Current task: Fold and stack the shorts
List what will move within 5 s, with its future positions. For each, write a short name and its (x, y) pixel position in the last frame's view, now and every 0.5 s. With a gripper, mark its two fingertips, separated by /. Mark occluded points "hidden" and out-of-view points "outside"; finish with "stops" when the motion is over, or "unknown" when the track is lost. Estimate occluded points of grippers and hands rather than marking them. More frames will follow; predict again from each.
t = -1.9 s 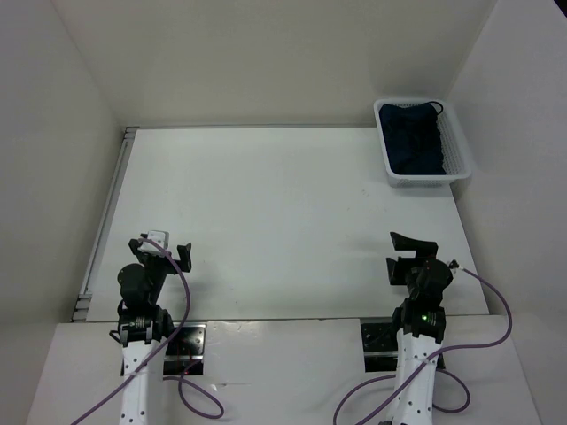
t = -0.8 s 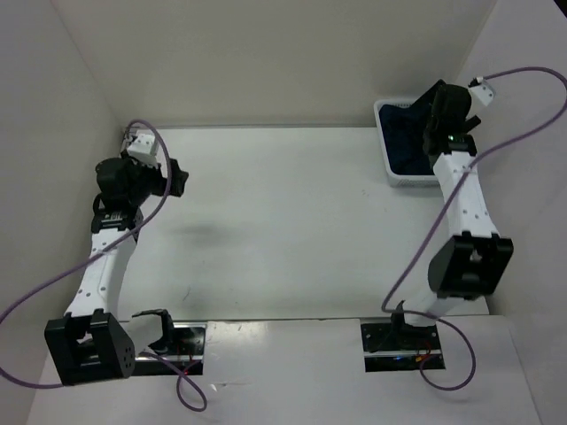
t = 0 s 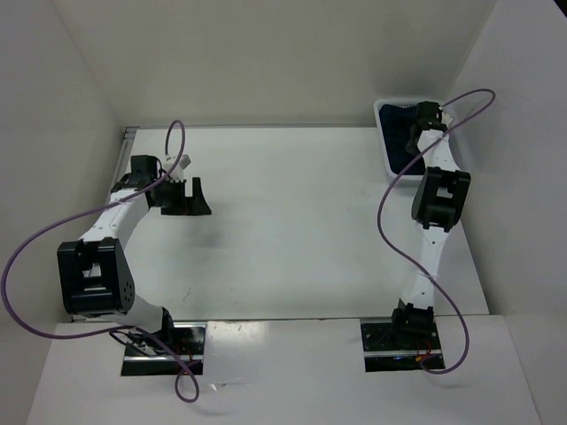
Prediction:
navy blue shorts: (412, 139) (412, 137) (394, 108) (302, 144) (253, 218) (252, 219) (252, 219) (260, 224) (262, 216) (258, 214) (261, 200)
robot's left gripper: (189, 212)/(211, 212) (191, 209)/(212, 209) (186, 184)/(210, 189) (161, 169)/(190, 173) (161, 177)/(190, 181) (188, 239)/(213, 245) (197, 256)/(221, 264) (217, 261)/(217, 261) (203, 225)/(203, 225) (202, 235)/(202, 235) (188, 209)/(188, 209)
robot's right gripper: (415, 157)/(418, 159) (410, 139)/(410, 139) (418, 32)/(418, 32) (314, 28)/(314, 28) (347, 149)/(372, 157) (279, 190)/(302, 182) (281, 209)/(302, 199) (300, 211)/(301, 210) (294, 195)/(317, 184) (290, 233)/(307, 219) (314, 187)/(314, 187)

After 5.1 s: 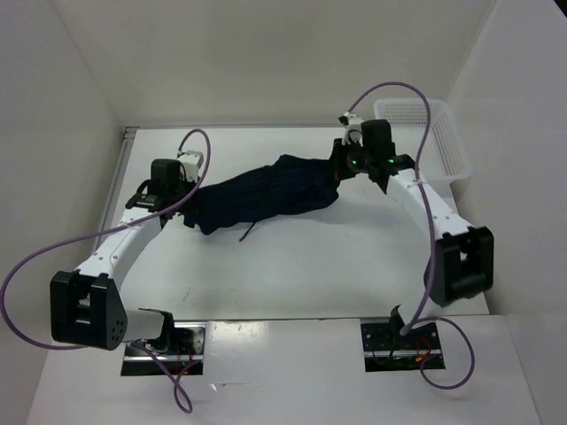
navy blue shorts: (264, 193) (268, 202) (269, 198) (273, 198) (274, 198) (273, 198) (271, 191) (269, 167) (270, 212) (270, 212) (271, 206)
robot's left gripper: (194, 202)/(194, 202) (205, 230)/(205, 230) (197, 170)/(214, 174) (185, 187)/(204, 189) (197, 202)/(213, 202) (210, 203)/(210, 203) (198, 189)/(198, 189) (171, 137)/(171, 137) (190, 237)/(190, 237) stops
robot's right gripper: (323, 172)/(323, 172) (326, 202)/(326, 202) (325, 188)/(326, 188) (325, 181)/(331, 183) (327, 183)/(341, 187) (330, 192)/(345, 196) (332, 194)/(332, 194) (347, 138)/(347, 138) (336, 220)/(348, 226) (315, 226)/(330, 229) (333, 237)/(333, 237)

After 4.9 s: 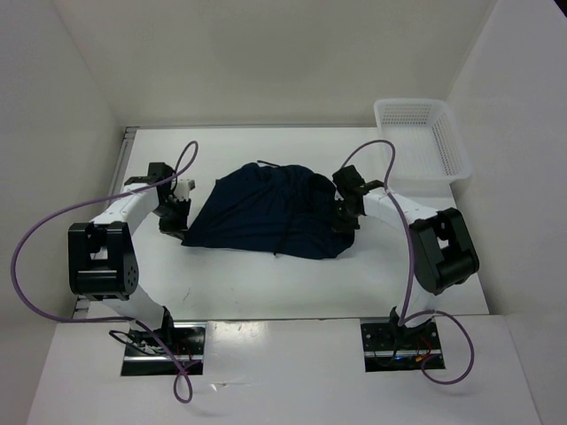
navy blue shorts: (270, 212) (272, 181) (270, 150) (268, 191) (268, 220) (268, 220) (268, 220) (268, 222) (266, 230) (263, 236) (263, 236)
robot's left gripper: (187, 239)/(187, 239) (178, 160)/(178, 160) (164, 164)/(164, 164) (176, 250)/(176, 250) (165, 252)/(176, 251) (179, 205)/(194, 205) (190, 197)/(205, 198) (202, 194)/(202, 194) (179, 227)/(190, 227) (216, 161)/(232, 164) (250, 185)/(258, 188)
robot's right gripper: (333, 236)/(335, 236) (324, 129)/(324, 129) (335, 154)/(335, 154) (336, 243)/(336, 243) (337, 240)/(348, 248) (327, 224)/(346, 236) (324, 247)/(345, 261) (336, 267)/(336, 267) (337, 261)/(348, 270) (327, 197)/(344, 205) (300, 156)/(324, 159)

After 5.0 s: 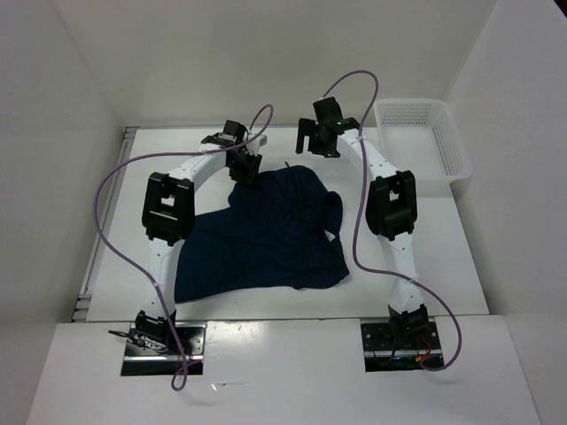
navy blue shorts: (263, 236) (263, 236) (262, 239) (259, 248) (259, 250) (260, 250) (260, 249) (262, 243) stops
robot's left gripper: (251, 186)/(257, 188) (256, 190)/(256, 190) (249, 178)/(249, 178) (244, 241)/(249, 244) (253, 195)/(262, 199) (243, 192)/(257, 198) (248, 197)/(255, 200) (249, 171)/(249, 171) (231, 258)/(240, 261) (232, 187)/(244, 190) (231, 195)/(243, 198)
robot's right gripper: (298, 153)/(323, 157) (295, 170)/(304, 171) (302, 185)/(302, 185) (295, 234)/(295, 234) (296, 232)/(304, 232) (305, 204)/(324, 209) (309, 222)/(325, 229) (325, 201)/(325, 201) (327, 205)/(327, 205) (328, 210)/(328, 210) (329, 209)/(329, 209)

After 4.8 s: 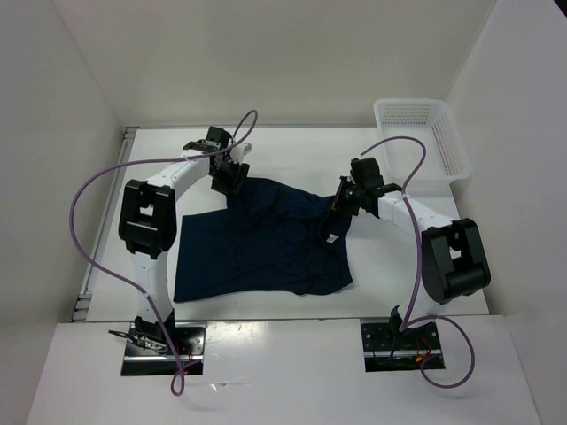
navy blue shorts: (262, 243) (262, 243) (261, 228) (257, 216) (255, 213) (255, 213) (256, 213) (257, 209) (258, 196) (258, 195) (256, 207)
robot's left gripper: (231, 195)/(243, 198) (234, 207)/(242, 209) (233, 191)/(233, 191) (210, 172)/(220, 175) (222, 202)/(234, 204) (232, 205)/(242, 206) (240, 203)/(240, 203) (224, 137)/(224, 137) (176, 123)/(176, 123) (175, 136)/(175, 136) (169, 171)/(169, 171)
robot's right gripper: (328, 209)/(328, 209) (330, 209)/(330, 209) (339, 204)/(339, 204) (341, 198)/(341, 198) (337, 201)/(337, 201) (338, 201)/(338, 201) (338, 201)/(338, 201) (336, 175)/(336, 175) (344, 166)/(344, 166) (341, 159)/(341, 159) (335, 187)/(335, 187)

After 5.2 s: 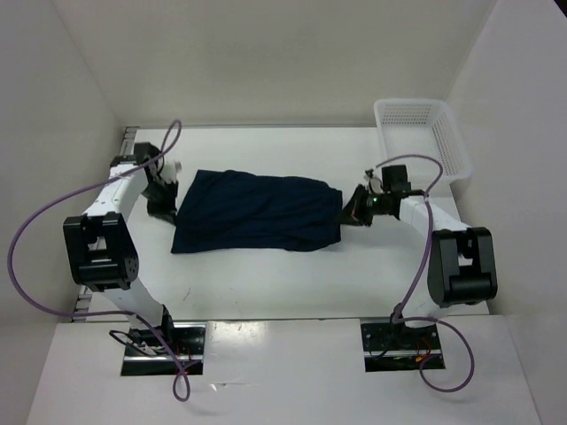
navy blue shorts: (255, 212) (254, 219) (255, 192) (261, 193) (265, 205) (278, 217) (280, 218) (279, 218) (285, 221) stops
robot's left gripper: (176, 222)/(176, 222) (171, 229)/(171, 229) (164, 128)/(164, 128) (186, 168)/(186, 168) (187, 193)/(187, 193) (206, 260)/(207, 260) (204, 263)/(213, 264) (220, 262)/(233, 270) (233, 266)/(235, 268) (215, 241)/(219, 243) (206, 225)/(217, 229)
robot's right gripper: (334, 220)/(334, 220) (339, 232)/(339, 232) (332, 129)/(332, 129) (328, 150)/(328, 150) (342, 176)/(342, 176) (357, 197)/(365, 203) (343, 199)/(361, 213) (345, 204)/(350, 208) (352, 221)/(353, 222) (351, 236)/(353, 238) (352, 235)/(353, 237)

